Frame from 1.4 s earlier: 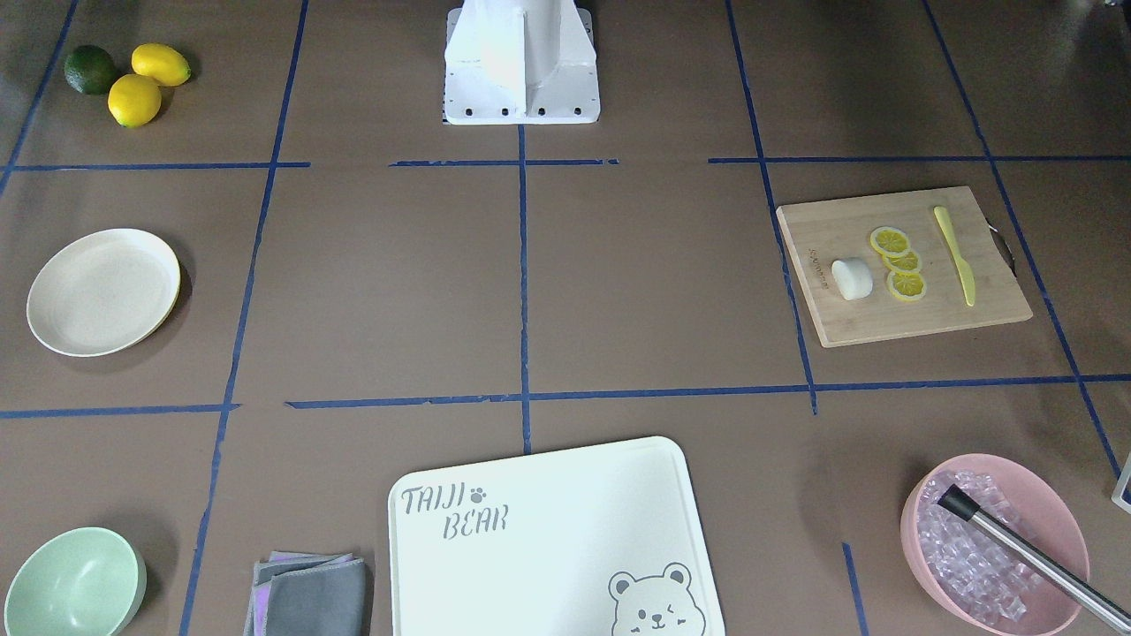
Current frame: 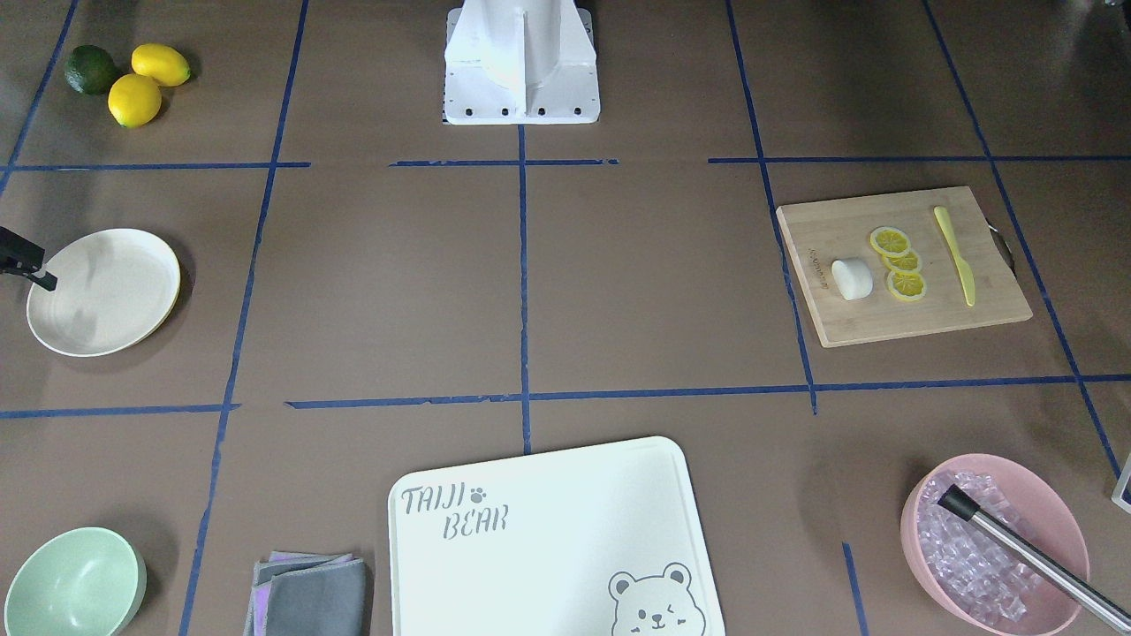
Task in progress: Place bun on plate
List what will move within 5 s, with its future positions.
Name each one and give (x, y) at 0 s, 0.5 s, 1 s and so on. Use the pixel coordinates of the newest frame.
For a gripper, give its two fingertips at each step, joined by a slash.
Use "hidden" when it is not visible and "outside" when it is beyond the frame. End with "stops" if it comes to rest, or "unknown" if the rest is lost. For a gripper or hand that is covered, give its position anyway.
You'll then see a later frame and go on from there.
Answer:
white round plate: (102, 291) (109, 288) (115, 285) (197, 283) (309, 280) (400, 279) (465, 279) (520, 279) stops
robot's right gripper: (56, 287)/outside (68, 294)/(27, 304) (53, 298)/(50, 299) (85, 294)/(83, 295) (207, 301)/(205, 303) (380, 297)/(377, 298) (453, 283)/(450, 284) (462, 280)/(445, 283) (405, 296)/(344, 297) (217, 287)/(134, 300) outside

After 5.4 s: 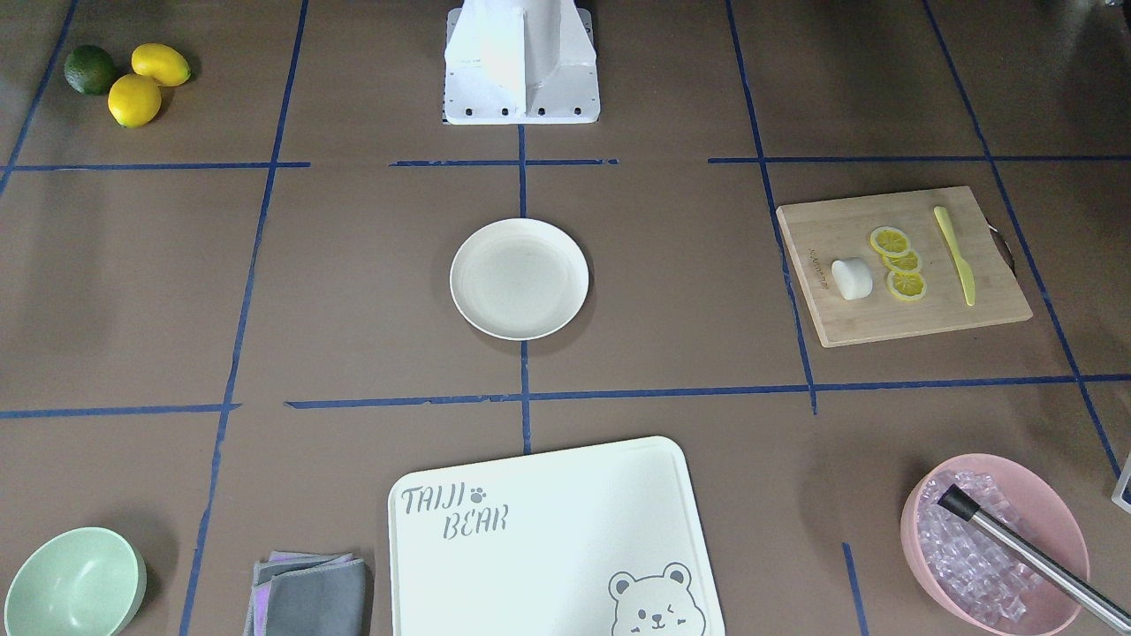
robot's left gripper: outside (1060, 268)/(997, 254) (932, 275)/(872, 273) (890, 274)/(832, 274) (870, 276)/(833, 276) (855, 276)/(836, 276) (814, 288)/(795, 288) (680, 282)/(660, 284) (548, 277)/(527, 280) (518, 278)/(497, 280) (534, 275)/(481, 281)

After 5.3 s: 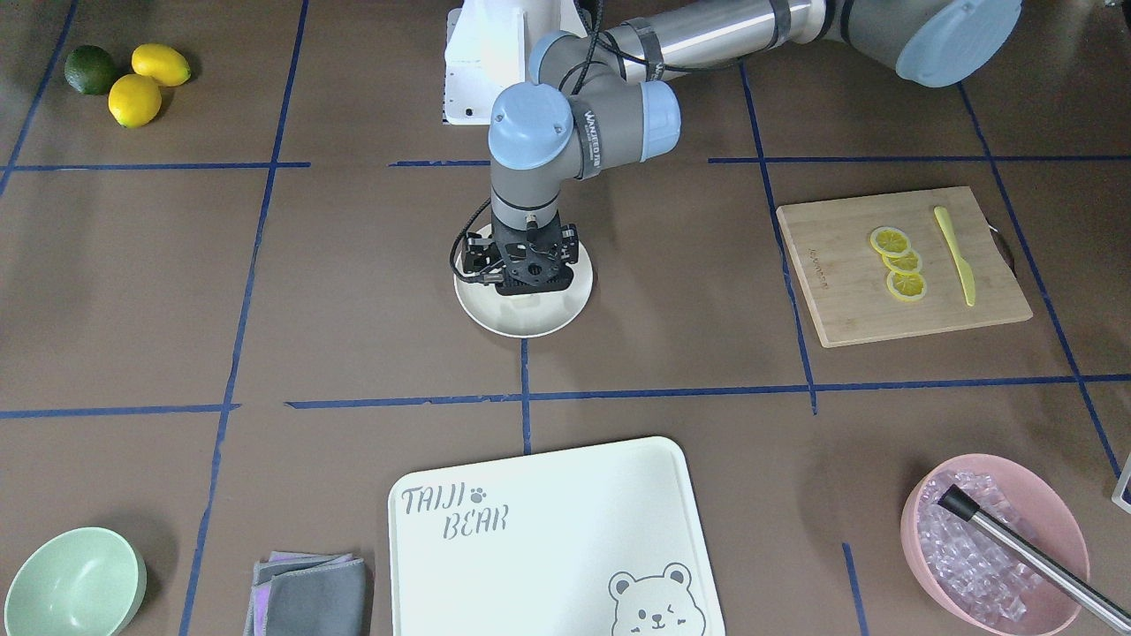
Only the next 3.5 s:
robot's left gripper: (550, 274)/(490, 279) (714, 254)/(651, 250) (944, 238)/(874, 227) outside/(1102, 182) outside outside stops

